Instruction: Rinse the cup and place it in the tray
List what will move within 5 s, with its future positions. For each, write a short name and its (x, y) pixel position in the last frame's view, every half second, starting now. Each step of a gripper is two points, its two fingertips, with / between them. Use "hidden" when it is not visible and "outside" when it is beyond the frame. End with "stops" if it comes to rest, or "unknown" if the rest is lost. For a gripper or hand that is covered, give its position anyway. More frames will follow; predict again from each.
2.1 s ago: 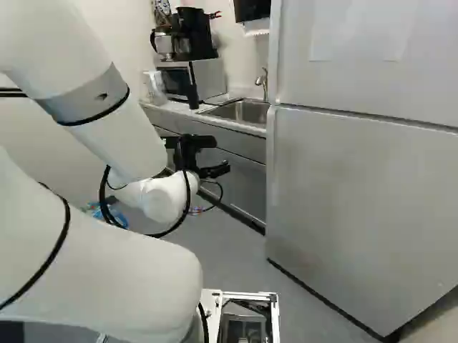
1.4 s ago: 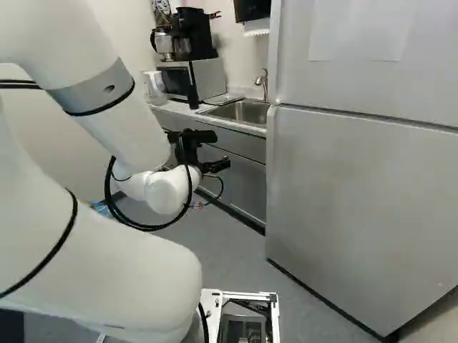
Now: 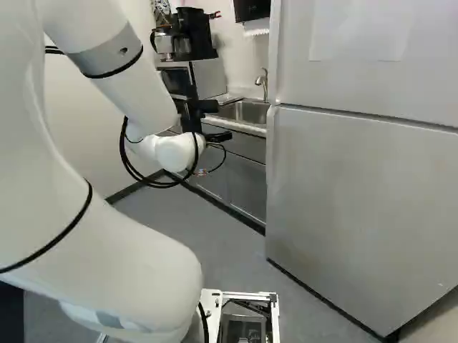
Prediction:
black robot gripper: (231, 134)/(203, 134) (237, 128)/(208, 128) (242, 122)/(214, 122) (244, 115)/(216, 115) (247, 107)/(219, 107) (249, 98)/(221, 98) (250, 89)/(222, 90) (252, 83)/(224, 84) (254, 78)/(226, 79) stops

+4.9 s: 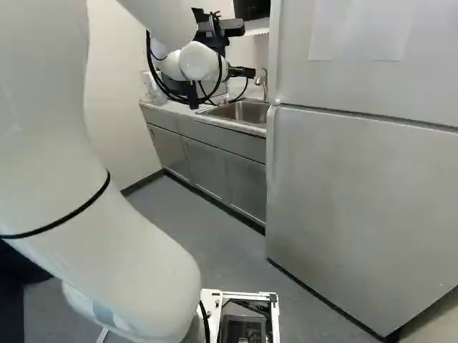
metal faucet handle: (266, 73) (266, 74) (266, 75) (268, 75) (273, 76) (279, 77) (285, 78) (290, 79) (293, 80) stops
dark blue cup: (192, 97) (189, 99) (186, 100) (184, 103) (185, 106) (186, 110) (186, 112) (185, 114) (184, 117) stops

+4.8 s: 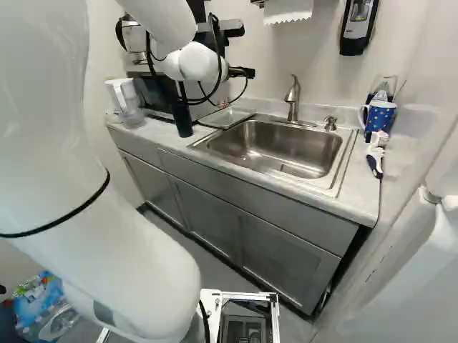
black robot gripper: (255, 74)/(228, 76) (256, 74)/(229, 76) (262, 74)/(235, 75) (272, 74)/(244, 74) (279, 75)/(251, 75) (286, 76)/(258, 75) (293, 76)/(265, 76) (296, 77)/(268, 76) (297, 76)/(269, 75) (299, 73)/(271, 73) (301, 70)/(273, 70)

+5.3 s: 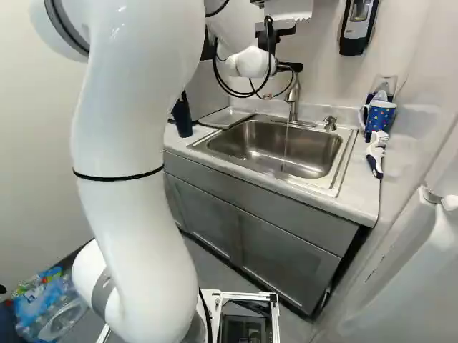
black robot gripper: (302, 69)/(274, 69) (303, 69)/(275, 69) (298, 69)/(270, 69) (288, 72)/(259, 72) (279, 86)/(248, 83) (277, 101)/(241, 98) (276, 115)/(239, 111) (283, 126)/(244, 121) (293, 129)/(254, 123) (290, 130)/(251, 124) (288, 130)/(248, 125)

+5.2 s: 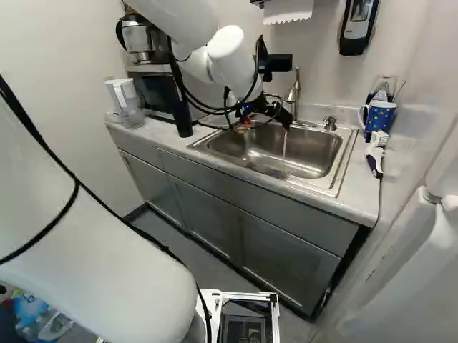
black robot gripper: (287, 131)/(247, 125) (273, 130)/(234, 126) (259, 129)/(221, 126) (247, 128)/(209, 126) (235, 127)/(197, 126) (223, 126)/(184, 126) (211, 124)/(172, 125) (202, 123)/(165, 124) (198, 122)/(162, 124) stops

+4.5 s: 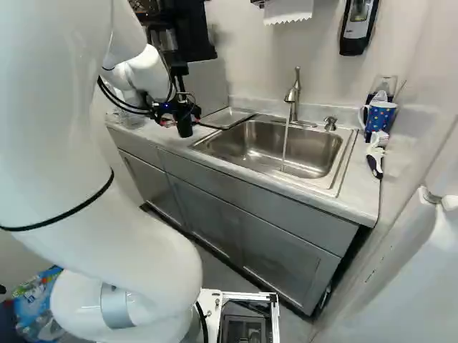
black robot gripper: (198, 122)/(162, 124) (199, 119)/(163, 121) (199, 117)/(164, 119) (199, 116)/(165, 118) (200, 114)/(165, 116) (200, 112)/(166, 115) (200, 110)/(167, 113) (200, 110)/(167, 112) (200, 112)/(167, 114) (199, 114)/(167, 115) (197, 115)/(169, 117)

